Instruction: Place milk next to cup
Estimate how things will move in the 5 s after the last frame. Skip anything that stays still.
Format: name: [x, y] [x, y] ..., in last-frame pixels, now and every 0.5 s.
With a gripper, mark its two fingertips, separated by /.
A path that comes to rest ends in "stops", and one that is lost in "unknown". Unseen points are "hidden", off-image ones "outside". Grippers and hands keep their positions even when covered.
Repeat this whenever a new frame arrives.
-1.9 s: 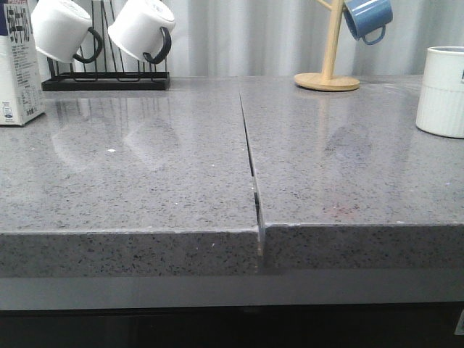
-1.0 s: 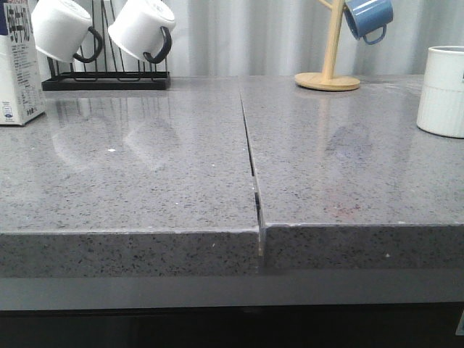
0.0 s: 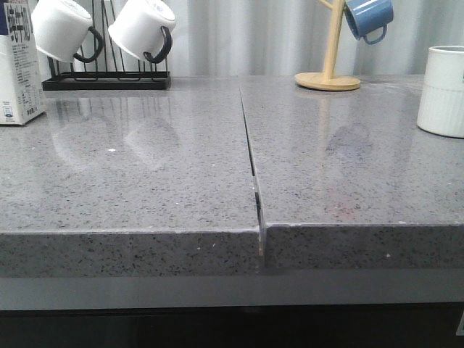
white HOME mug: [457, 92] [457, 92] [457, 92] [461, 88] [345, 61] [268, 59] [259, 85] [259, 91] stops
robot's right gripper: outside outside outside outside [389, 53]/[392, 53] [294, 65]/[297, 65] [291, 85]/[299, 85] [304, 99]/[320, 99] [409, 49]/[409, 49] outside outside

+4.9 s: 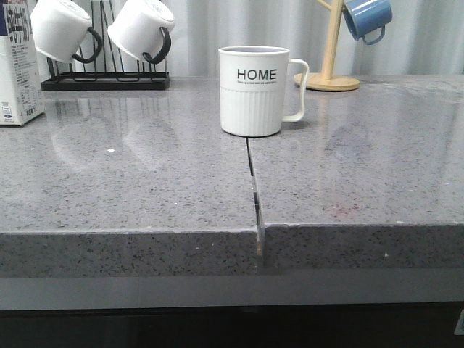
blue and white milk carton: [9, 57] [9, 57] [9, 57] [9, 57] [9, 57] [9, 57] [9, 54] [16, 41] [70, 40] [136, 45] [164, 53]
robot's left gripper: outside outside outside outside outside outside outside/[14, 29] outside/[16, 14] outside outside [157, 22]/[193, 15]

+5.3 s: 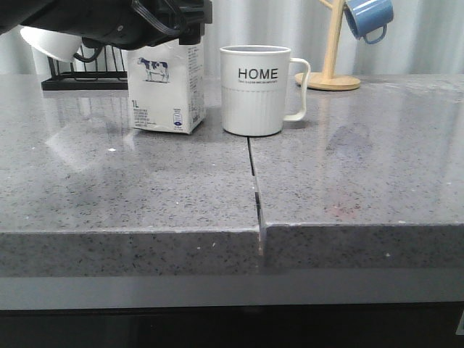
robot's left gripper: [152, 26]/[201, 16] outside outside outside outside stops

